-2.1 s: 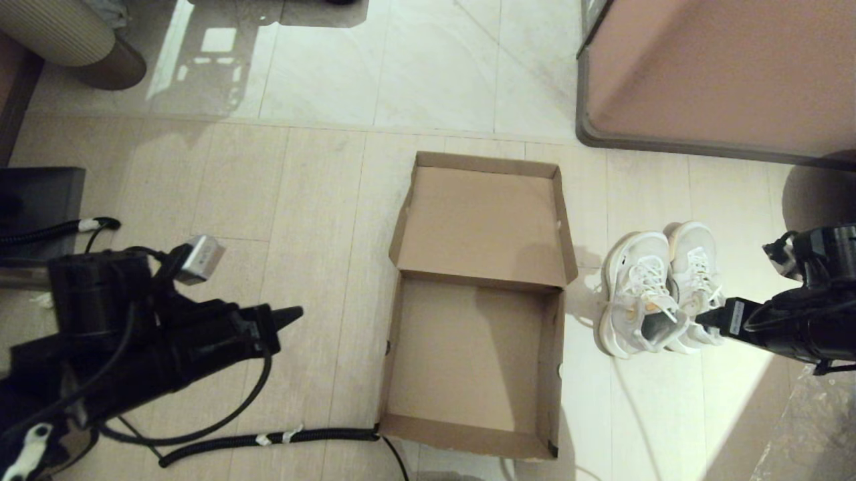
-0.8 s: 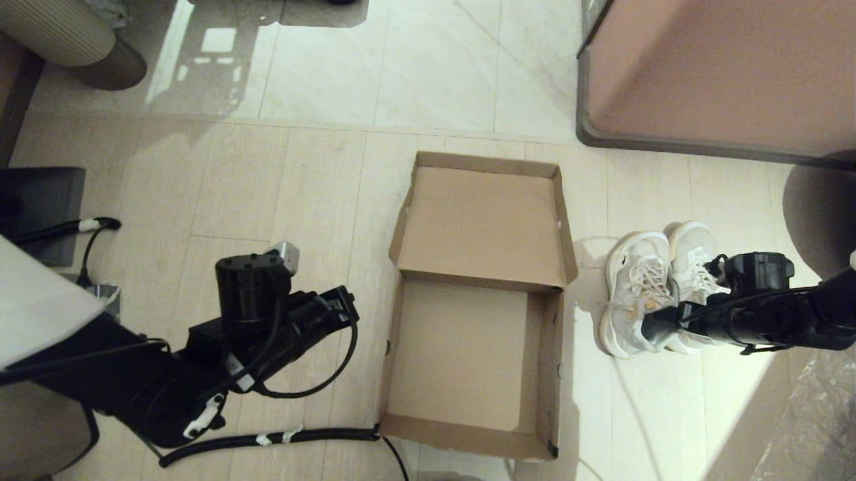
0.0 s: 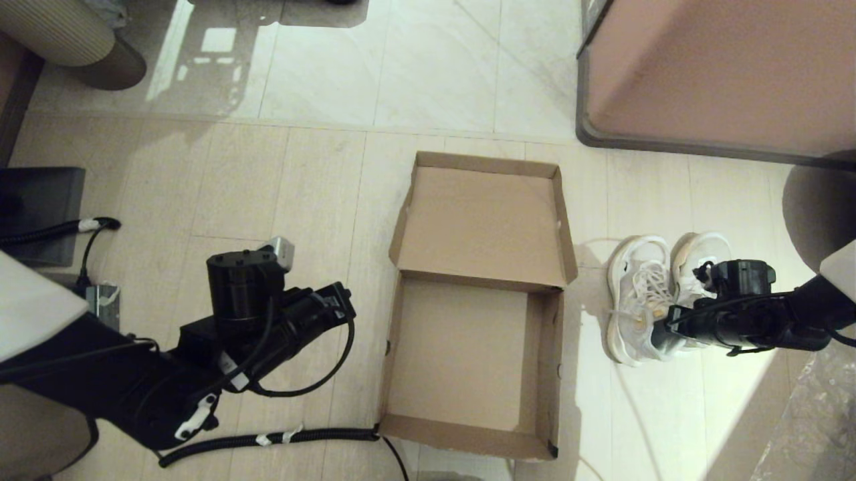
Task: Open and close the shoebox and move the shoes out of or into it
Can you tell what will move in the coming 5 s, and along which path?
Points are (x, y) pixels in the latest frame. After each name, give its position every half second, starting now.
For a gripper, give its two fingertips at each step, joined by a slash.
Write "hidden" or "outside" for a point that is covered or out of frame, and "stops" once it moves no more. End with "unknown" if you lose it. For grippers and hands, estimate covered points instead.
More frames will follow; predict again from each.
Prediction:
white sneaker: (641, 301) (648, 314) (605, 338) (558, 363) (511, 387) (467, 410) (445, 430) (444, 418) (458, 390) (449, 366) (450, 352)
white sneaker: (700, 294) (705, 310) (664, 324) (621, 337) (578, 350) (535, 373) (505, 396) (496, 385) (507, 364) (505, 356) (503, 348)
robot's left gripper: (342, 297)/(344, 296) (339, 293)/(341, 292) (335, 292)/(337, 292) (332, 295)/(334, 295) (336, 291)/(338, 290) (340, 284)/(342, 283) (339, 279)/(340, 278) (337, 277)/(338, 277) (333, 281)/(334, 280) stops
robot's right gripper: (666, 326)/(678, 330) (677, 335)/(687, 339) (711, 319)/(722, 323) (641, 315)/(651, 314) (566, 397)/(575, 389) (528, 446)/(538, 436) outside/(518, 474) (493, 458)/(502, 450) (490, 398)/(500, 395) (476, 384)/(486, 385) (473, 369)/(486, 370)

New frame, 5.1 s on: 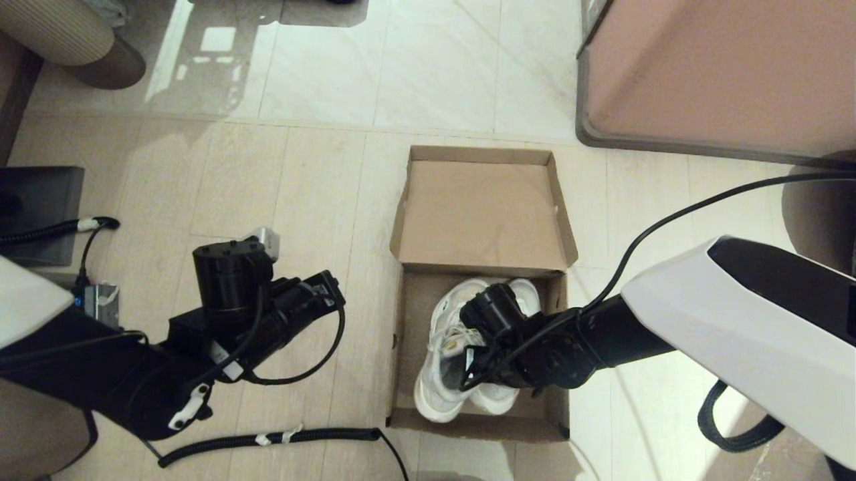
brown cardboard shoebox: (481, 295) (481, 295) (481, 295) (481, 295) (481, 295) (481, 295) (481, 295) (477, 291) (472, 287) stops
robot's left gripper: (330, 286)/(331, 285) (327, 289)/(328, 288) (341, 287)/(343, 286) (345, 274)/(347, 274) (360, 258)/(362, 258) (367, 248)/(369, 248) (372, 250)/(373, 249) (376, 251)/(378, 251) (377, 254)/(378, 253) (375, 257)/(376, 257) (349, 213)/(350, 212)
robot's right gripper: (472, 367)/(489, 369) (468, 354)/(508, 359) (520, 324)/(550, 329) (623, 264)/(625, 265) (614, 244)/(615, 246) (598, 239)/(599, 241) (575, 240)/(575, 242) (561, 239)/(561, 240) (548, 228)/(548, 229) (541, 219)/(541, 220) (538, 227)/(538, 229)

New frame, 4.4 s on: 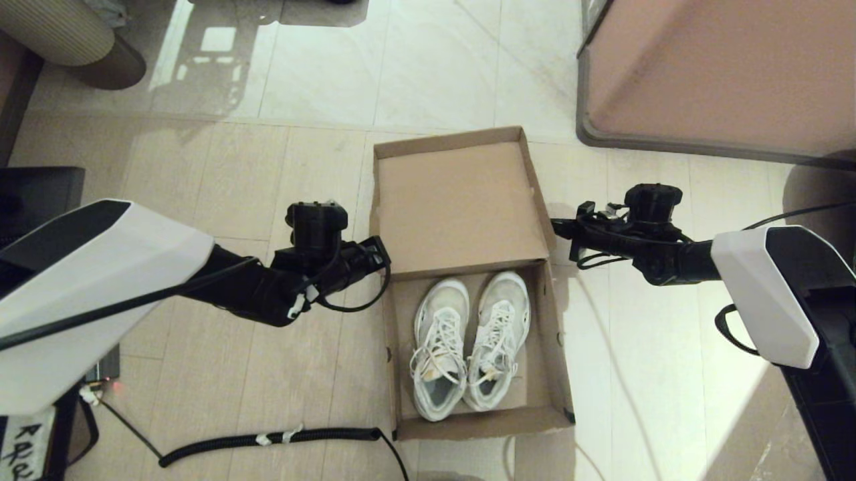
white sneaker: (498, 341) (497, 340) (497, 340) (496, 340) (494, 349) (492, 359) stops
brown cardboard shoebox: (468, 283) (468, 286) (467, 288) (467, 291) (468, 300) (469, 309) (471, 310) (472, 309) (473, 309) (474, 304) (475, 291)
robot's left gripper: (378, 258)/(379, 257) (352, 217)/(354, 216) (342, 215)/(344, 215) (350, 229)/(351, 228) (372, 233)/(373, 233) (380, 235)/(381, 234) (390, 236)/(391, 235) (392, 239)/(393, 238) (392, 240)/(393, 240) (392, 238)/(393, 237) (388, 215)/(389, 214)
robot's right gripper: (542, 219)/(542, 221) (539, 226)/(539, 227) (537, 229)/(537, 231) (536, 229)/(536, 230) (535, 246)/(535, 247) (542, 279)/(543, 281) (550, 264)/(550, 266) (546, 255)/(546, 256) (543, 240)/(544, 241) (539, 235)/(539, 236) (538, 233)/(538, 234)

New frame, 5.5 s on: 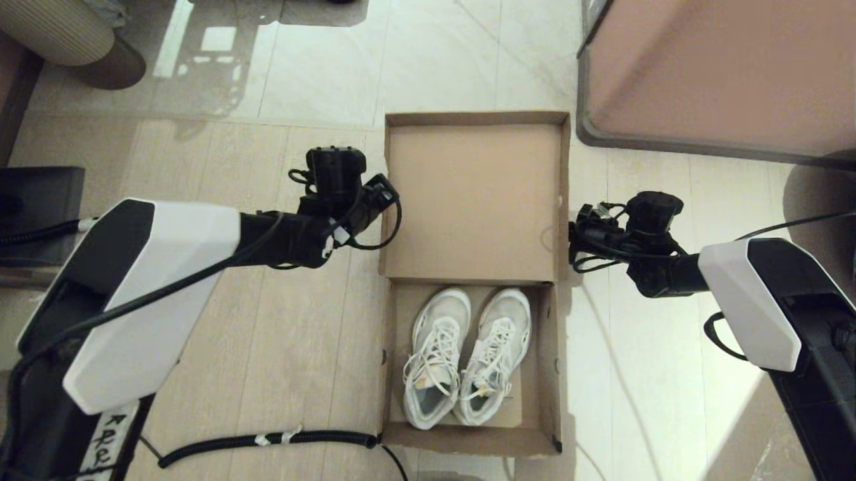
brown cardboard shoebox: (476, 279) (476, 272) (477, 270) (479, 270) (481, 271) (484, 282) (487, 328) (482, 352) (474, 365) stops
robot's left gripper: (383, 198)/(384, 197) (371, 158)/(372, 157) (331, 123)/(332, 122) (303, 105)/(304, 104) (309, 111)/(310, 110) (309, 117)/(310, 115) (297, 101)/(298, 100) (285, 85)/(287, 83) (255, 144)/(256, 143) (143, 322)/(145, 322) outside
robot's right gripper: (537, 220)/(537, 222) (536, 218)/(536, 220) (540, 208)/(540, 210) (548, 194)/(548, 195) (557, 186)/(557, 188) (569, 197)/(568, 199) (582, 233)/(582, 235) (610, 303)/(610, 305) (700, 343)/(698, 345) outside/(851, 408) outside/(851, 426)

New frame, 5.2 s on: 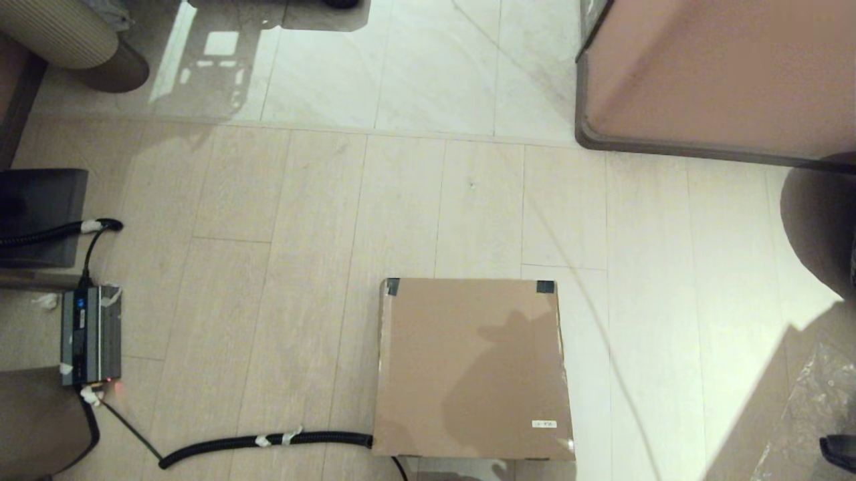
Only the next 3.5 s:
robot's right gripper: (844, 441)/(840, 442) (837, 423)/(833, 425) (813, 348)/(811, 351) (773, 429)/(775, 431) outside outside outside outside

